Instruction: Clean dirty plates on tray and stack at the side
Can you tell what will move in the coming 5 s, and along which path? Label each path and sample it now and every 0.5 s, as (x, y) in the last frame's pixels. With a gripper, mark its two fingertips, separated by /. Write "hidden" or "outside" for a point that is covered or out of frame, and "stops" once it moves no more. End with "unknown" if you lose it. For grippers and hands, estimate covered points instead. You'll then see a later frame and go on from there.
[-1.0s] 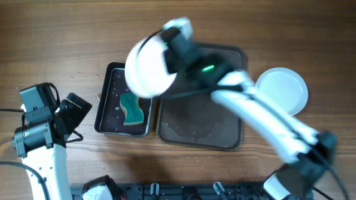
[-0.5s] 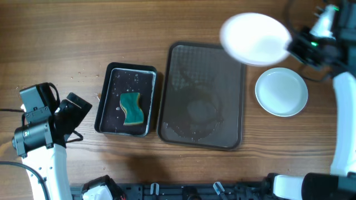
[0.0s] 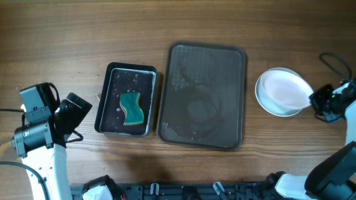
robot's left gripper: (65, 129)/(83, 104) (65, 129)/(83, 104) (65, 129)/(83, 104) (65, 129)/(83, 104) (65, 129)/(83, 104) (65, 129)/(83, 104) (65, 129)/(83, 104) (65, 129)/(83, 104) (76, 123)/(98, 101) (73, 93)/(101, 84) (91, 104)/(116, 101)
robot's right gripper: (311, 103)/(311, 103) (303, 76)/(312, 87) (235, 109)/(257, 101) (238, 100)/(262, 93) (254, 106)/(286, 101) (251, 102)/(280, 99) stops

